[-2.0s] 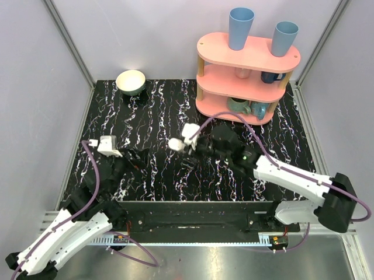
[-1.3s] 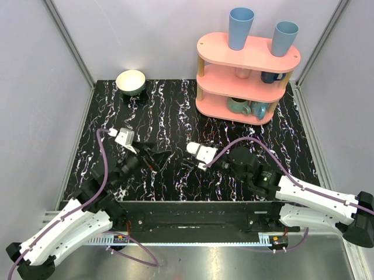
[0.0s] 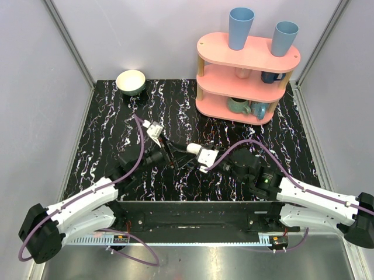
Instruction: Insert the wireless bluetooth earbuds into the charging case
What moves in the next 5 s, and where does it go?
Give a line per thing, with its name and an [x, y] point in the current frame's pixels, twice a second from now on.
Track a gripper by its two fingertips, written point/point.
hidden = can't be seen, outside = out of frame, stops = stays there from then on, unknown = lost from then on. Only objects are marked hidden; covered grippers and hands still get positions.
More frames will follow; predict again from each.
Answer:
white charging case: [195, 149] [195, 149] [195, 150] [196, 150] [177, 152] [171, 156] [177, 161] stops
left gripper: [194, 149]/[193, 157] [195, 150]/[195, 156] [196, 151]/[195, 156] [196, 151]/[196, 156] [179, 152]/[179, 157] [174, 154]/[175, 160] [178, 160]/[179, 165] [178, 160]/[179, 166] stops
right gripper: [198, 146]/[195, 154] [198, 147]/[195, 154] [198, 147]/[195, 155] [199, 146]/[196, 156] [202, 139]/[192, 157] [189, 150]/[180, 166] [186, 152]/[179, 167] [185, 152]/[178, 167] [186, 149]/[177, 164] [188, 144]/[176, 160] [187, 143]/[176, 159]

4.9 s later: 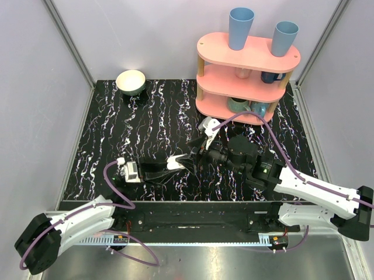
white charging case: [176, 162] [175, 161] [171, 161] [167, 161] stops
white earbud: hidden hidden hidden [245, 157] hidden hidden hidden [231, 159] hidden [233, 152] [233, 152]
right gripper: [187, 143]/[176, 159] [190, 141]/[179, 157] [213, 139]/[205, 152] [240, 141]/[238, 150] [239, 150]/[242, 155] [238, 156]/[245, 160] [234, 156]/[240, 159] [230, 156]/[236, 158] [229, 155]/[236, 157] [235, 147]/[241, 149] [234, 149]/[240, 150]

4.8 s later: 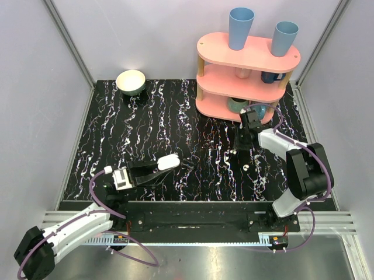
white charging case: [168, 162] [168, 162] [168, 162] [168, 162] [168, 162] [169, 162] [169, 162] [171, 162] [173, 161] [178, 161] [184, 162]
white earbud: [233, 152] [233, 152] [232, 152] [230, 153] [227, 153] [226, 154] [226, 153] [219, 145] [215, 140] [211, 145] [199, 158]
left gripper: [171, 161]/[173, 168] [171, 161]/[173, 168] [171, 161]/[173, 168] [170, 161]/[173, 168] [170, 162]/[172, 169] [171, 161]/[173, 168] [171, 161]/[174, 168] [173, 161]/[175, 168] [175, 161]/[177, 168] [181, 161]/[181, 168] [186, 162]/[186, 169]
right gripper: [234, 149]/[240, 150] [234, 149]/[240, 150] [233, 149]/[238, 150] [231, 150]/[236, 152] [229, 150]/[233, 153] [228, 151]/[231, 153] [226, 151]/[229, 154] [220, 144]/[222, 147] [216, 138]/[217, 141] [213, 143]/[213, 147] [201, 156]/[201, 159]

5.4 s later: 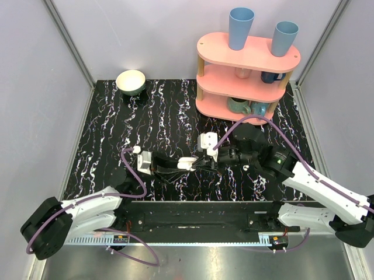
right gripper: [192, 165]/[193, 169] [189, 164]/[190, 167] [186, 164]/[188, 168] [185, 165]/[186, 169] [185, 165]/[186, 169] [185, 164]/[186, 170] [187, 162]/[190, 169] [194, 155]/[200, 165] [207, 152]/[215, 162] [233, 154]/[239, 159] [237, 157]/[244, 161]

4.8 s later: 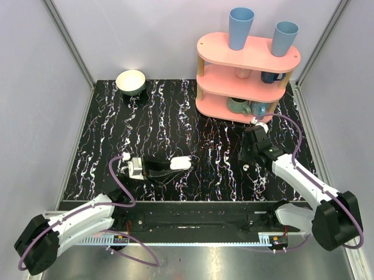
right gripper: [239, 158]/[245, 162] [234, 156]/[243, 160] [228, 153]/[241, 158] [228, 152]/[241, 157] [231, 152]/[244, 157] [231, 154]/[245, 161] [230, 157]/[245, 164] [231, 161]/[247, 167] [232, 163]/[248, 169] stops

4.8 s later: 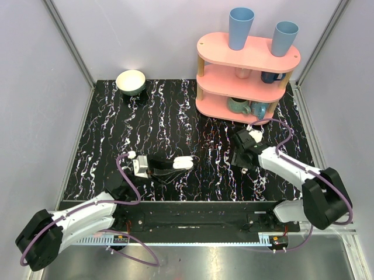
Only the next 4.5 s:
white charging case: [183, 163] [183, 163] [183, 162] [182, 162] [182, 162] [182, 162] [182, 162] [181, 162] [176, 161] [176, 161]
left gripper: [185, 163]/[185, 170] [185, 163]/[185, 170] [185, 162]/[185, 169] [185, 162]/[185, 169] [184, 162]/[184, 169] [184, 162]/[184, 169] [184, 162]/[184, 169] [183, 162]/[183, 169] [179, 161]/[179, 168] [178, 161]/[179, 168]
right gripper: [233, 164]/[248, 169] [231, 166]/[247, 170] [231, 166]/[247, 171] [233, 167]/[248, 171] [234, 167]/[248, 172] [235, 168]/[249, 173] [235, 168]/[249, 173] [229, 169]/[242, 172] [221, 165]/[232, 168] [226, 168]/[238, 171]

